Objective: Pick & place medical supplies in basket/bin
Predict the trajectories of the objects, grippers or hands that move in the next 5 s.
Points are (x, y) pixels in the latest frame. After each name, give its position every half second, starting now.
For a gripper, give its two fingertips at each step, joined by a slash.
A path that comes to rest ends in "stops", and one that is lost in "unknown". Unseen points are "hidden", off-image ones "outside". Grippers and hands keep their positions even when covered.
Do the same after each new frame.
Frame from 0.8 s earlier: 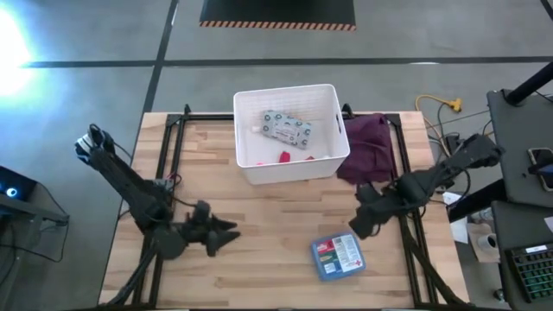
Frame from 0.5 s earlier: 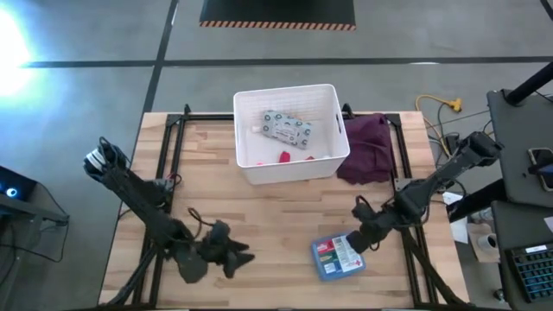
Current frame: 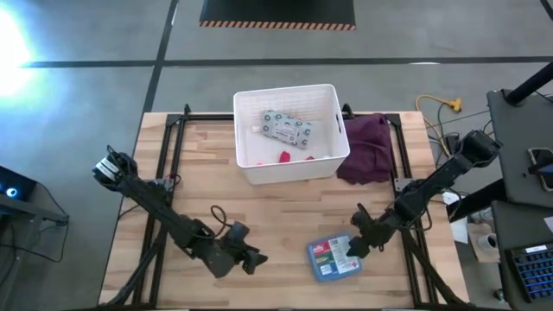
blue first aid kit: (334, 257) (327, 260) (321, 264) (314, 268) (314, 268) (313, 266) (310, 263) (308, 259) (308, 252) (305, 229) (288, 154)
robot's left gripper: (260, 252)/(268, 258) (264, 257)/(274, 261) (284, 256)/(292, 258) (291, 256)/(299, 261) (289, 253)/(298, 258) (291, 256)/(300, 261) (290, 256)/(299, 261) (291, 259)/(300, 264) (292, 253)/(300, 260) (261, 248)/(269, 255) (239, 225)/(245, 232)
robot's right gripper: (347, 256)/(355, 249) (340, 253)/(347, 247) (329, 257)/(337, 249) (305, 240)/(312, 230) (333, 271)/(344, 267) (322, 279)/(333, 275) (310, 270)/(320, 265) (302, 258)/(311, 253) (307, 261)/(313, 256) (304, 242)/(308, 238) (286, 156)/(292, 152)

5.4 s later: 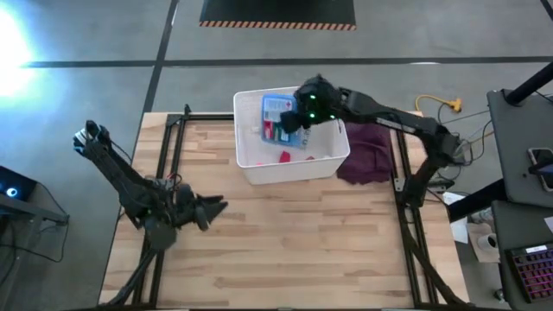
blue first aid kit: (283, 120) (271, 136) (267, 141) stops
grey packet with circle pattern: (286, 129) (288, 130) (297, 139) stops
robot's left gripper: (224, 198)/(229, 203) (222, 178)/(221, 181) (222, 178)/(221, 180) (219, 179)/(214, 187) (210, 180)/(202, 195) (205, 173)/(199, 186) (214, 170)/(212, 182) (222, 177)/(222, 189) (226, 182)/(227, 194) stops
robot's right gripper: (280, 124)/(286, 122) (275, 116)/(288, 112) (303, 125)/(315, 114) (358, 156)/(364, 141) (374, 190)/(367, 172) (362, 187)/(357, 173) (352, 180)/(356, 168) (354, 178)/(358, 165) (357, 174)/(361, 161) (361, 170)/(364, 158) (361, 170)/(364, 158)

